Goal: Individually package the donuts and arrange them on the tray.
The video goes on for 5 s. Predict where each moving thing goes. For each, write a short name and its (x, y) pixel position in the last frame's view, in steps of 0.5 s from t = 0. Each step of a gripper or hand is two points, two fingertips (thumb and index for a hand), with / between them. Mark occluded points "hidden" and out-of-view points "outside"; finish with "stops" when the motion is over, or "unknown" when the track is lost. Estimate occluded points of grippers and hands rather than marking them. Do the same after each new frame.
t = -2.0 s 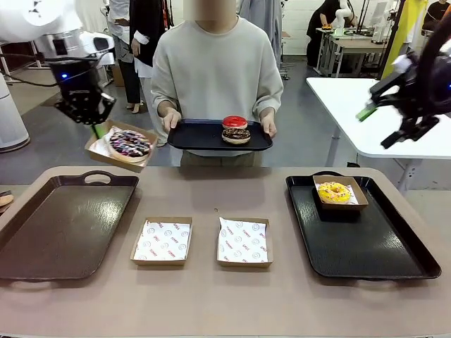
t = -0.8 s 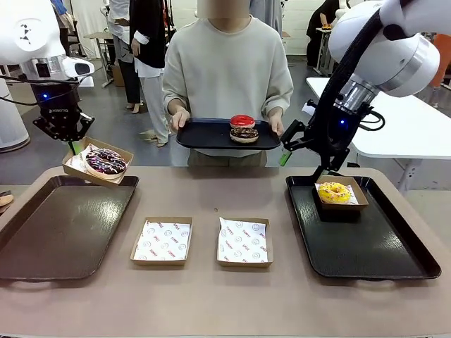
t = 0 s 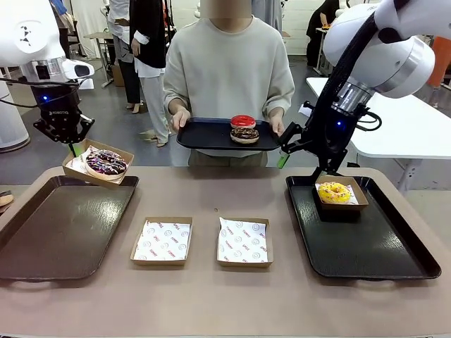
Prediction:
paper-lined cardboard box: (98, 163) (88, 175) (79, 188) (83, 195) (87, 194) (94, 194) (99, 195) stops
white-striped chocolate donut: (106, 165) (96, 175) (87, 189) (90, 196) (94, 194) (101, 194) stops
robot's left gripper: (76, 155)/(76, 155) (66, 168)/(66, 168) (59, 181)/(59, 181) (63, 190)/(63, 190) (68, 189)/(68, 189) (75, 189)/(74, 189) (79, 192)/(79, 192) stops
robot's right gripper: (311, 182)/(280, 168) (298, 195)/(263, 190) (292, 213)/(256, 212) (287, 225)/(251, 223) (290, 236)/(255, 233) (290, 238)/(256, 234) (290, 240)/(256, 236) (290, 240)/(256, 236) (290, 240)/(256, 237) (284, 245)/(262, 243) (280, 245)/(263, 244)

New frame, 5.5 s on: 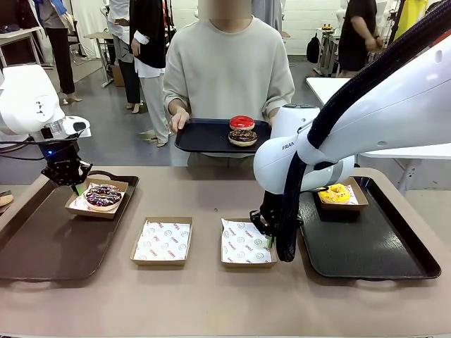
paper-lined cardboard box: (248, 243) (248, 243) (248, 243) (255, 222) (272, 183) (265, 167) (256, 161) stops
red glazed donut: (242, 123) (242, 123) (242, 123) (242, 122) (242, 121) (240, 122) (239, 122) (237, 116) (237, 119) (247, 150) (252, 162)
hand on the left: (180, 128)/(175, 132) (180, 128)/(175, 132) (180, 128)/(175, 132) (180, 127)/(175, 131) (180, 124)/(174, 130) (206, 120)/(209, 122) (228, 121)/(241, 119) (230, 119)/(249, 114) (226, 124)/(249, 114) (233, 153)/(262, 145) (231, 149)/(256, 144)
robot's left gripper: (82, 193)/(73, 194) (86, 193)/(70, 194) (91, 189)/(62, 191) (90, 182)/(60, 187) (41, 143)/(20, 165) outside outside outside stops
robot's right gripper: (271, 245)/(271, 245) (271, 245)/(271, 245) (271, 245)/(270, 245) (271, 234)/(271, 234) (301, 178)/(300, 178) (289, 166)/(288, 166) (278, 158)/(278, 158) stops

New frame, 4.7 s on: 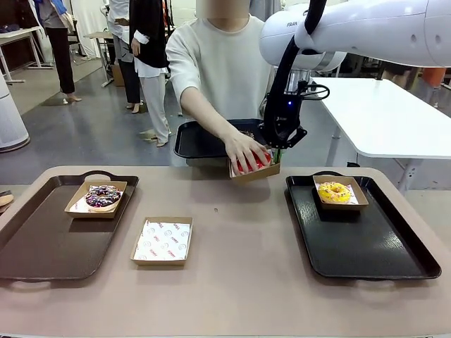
paper-lined cardboard box: (254, 164) (254, 164) (254, 164) (275, 152) (330, 177) (339, 209) (338, 226) (335, 231) stops
red glazed donut: (252, 161) (252, 163) (252, 163) (271, 151) (323, 177) (331, 208) (331, 226) (329, 231) stops
chocolate sprinkle donut: (241, 139) (237, 139) (231, 139) (225, 140) (225, 139) (231, 140) (236, 141) stops
small black serving tray: (225, 139) (222, 137) (216, 139) (209, 140) (209, 139) (215, 139) (220, 139) stops
hand on the left: (238, 163)/(268, 156) (227, 139)/(248, 135) (165, 130)/(161, 142) (163, 134)/(156, 138) (163, 134)/(156, 137) (169, 134)/(163, 137) (173, 133)/(167, 137) (175, 133)/(170, 137) stops
hand on the right: outside outside (261, 132)/(268, 137) (257, 134)/(264, 138) (257, 134)/(264, 139) (264, 135)/(269, 140) (268, 136)/(274, 141) stops
robot's left gripper: outside outside outside outside (28, 148)/(4, 173) (77, 175)/(46, 187) (101, 195)/(68, 201) (121, 205)/(89, 207) (139, 220)/(107, 217) (149, 232)/(117, 229) (149, 232)/(117, 228)
robot's right gripper: (278, 161)/(277, 161) (278, 161)/(277, 161) (278, 161)/(277, 161) (298, 150)/(297, 150) (355, 171)/(354, 171) (367, 204)/(366, 204) (364, 227)/(363, 227) (360, 232)/(359, 232) stops

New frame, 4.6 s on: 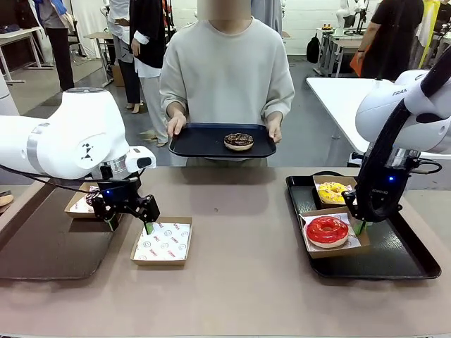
paper-lined cardboard box: (334, 232) (336, 231) (341, 231) (356, 240) (355, 244) (349, 245) (348, 246) stops
red glazed donut: (327, 232) (329, 230) (334, 230) (349, 240) (347, 245) (342, 246) stops
paper-lined cardboard box: (163, 241) (163, 241) (163, 241) (163, 241) (163, 241) (163, 241) (163, 241) (164, 241) (164, 240) (167, 218) (175, 178)
robot's left gripper: (149, 232)/(117, 229) (149, 232)/(117, 228) (151, 233)/(119, 230) (156, 234)/(123, 231) (159, 234)/(126, 232) (160, 235)/(126, 233) (146, 239)/(140, 238) (147, 241)/(137, 241) (142, 241)/(142, 241) (143, 225)/(142, 225) (150, 172)/(150, 172)
robot's right gripper: (359, 232)/(359, 232) (359, 232)/(359, 232) (368, 229)/(367, 229) (387, 240)/(386, 239) (379, 244)/(378, 244) (373, 247)/(372, 246) (385, 246)/(359, 241) (388, 245)/(355, 238) (391, 243)/(356, 233) (397, 233)/(368, 213) outside/(436, 199)

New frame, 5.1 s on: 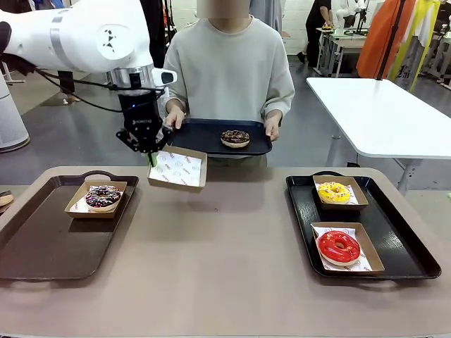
paper-lined cardboard box: (178, 168) (184, 159) (192, 157) (191, 157) (191, 158) (191, 159) (191, 159) (191, 159) (191, 159) (168, 161) (131, 165)
chocolate sprinkle donut: (235, 139) (235, 138) (234, 137) (232, 134) (202, 143) (194, 158) (196, 159) (196, 159) (196, 159) (175, 161) (140, 165)
small black serving tray: (219, 137) (219, 137) (218, 137) (216, 136) (218, 137) (220, 138) (220, 138) (216, 139) (213, 139) (223, 137) (242, 134)
hand on the left: (178, 128)/(170, 131) (190, 128)/(189, 131) (227, 132)/(244, 128) (227, 135)/(247, 132) (195, 145)/(219, 140) (185, 161)/(213, 156) outside outside outside outside (197, 132)/(195, 140)
hand on the right: (268, 135)/(273, 139) (268, 134)/(274, 139) (267, 133)/(272, 138) (266, 132)/(271, 138) (267, 133)/(273, 138) (267, 133)/(273, 138) (266, 134)/(273, 139) (263, 134)/(270, 139) (260, 134)/(266, 139) (268, 131)/(274, 135) (281, 125)/(288, 128)
robot's left gripper: (153, 166)/(152, 166) (162, 155)/(161, 155) (169, 154)/(169, 154) (169, 154)/(169, 154) (169, 154)/(169, 154) (169, 154)/(169, 154) (169, 154)/(169, 154) (169, 154)/(169, 154) (169, 154)/(169, 154) (169, 154)/(169, 154) (117, 155)/(117, 156)
robot's right gripper: outside/(449, 200) outside outside stops

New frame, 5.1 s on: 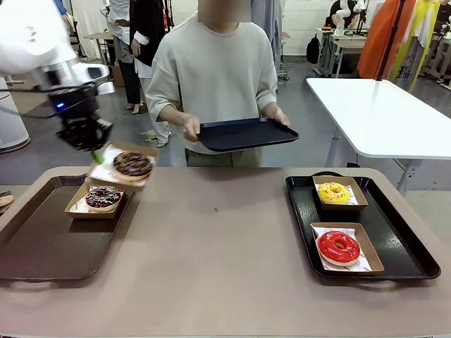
paper-lined cardboard box: (123, 166) (101, 184) (78, 201) (77, 205) (73, 211) (59, 225) (54, 235) (61, 238) (67, 238) (69, 239) (68, 242)
chocolate sprinkle donut: (133, 166) (110, 184) (87, 201) (87, 206) (84, 212) (69, 225) (63, 236) (70, 239) (76, 239) stops
small black serving tray: (245, 134) (284, 125) (323, 116) (350, 117) (372, 118) (378, 123) (382, 126) stops
hand on the left: (197, 132)/(195, 140) (251, 129)/(252, 135) (304, 125)/(309, 130) (346, 127)/(352, 133) (381, 129)/(387, 135) (388, 131)/(394, 138) stops
hand on the right: (284, 124)/(290, 126) (302, 112)/(311, 112) (321, 99)/(331, 99) (333, 101)/(344, 101) (344, 103)/(355, 104) (352, 108)/(362, 109) (357, 111)/(366, 112) stops
robot's left gripper: (101, 162)/(101, 162) (60, 191)/(60, 191) (54, 198)/(54, 198) (54, 198)/(54, 198) (50, 211)/(49, 211) (26, 228)/(26, 228) (30, 233)/(30, 233) (36, 236)/(36, 236) (43, 235)/(43, 235) (53, 237)/(37, 238) (52, 237)/(36, 238)

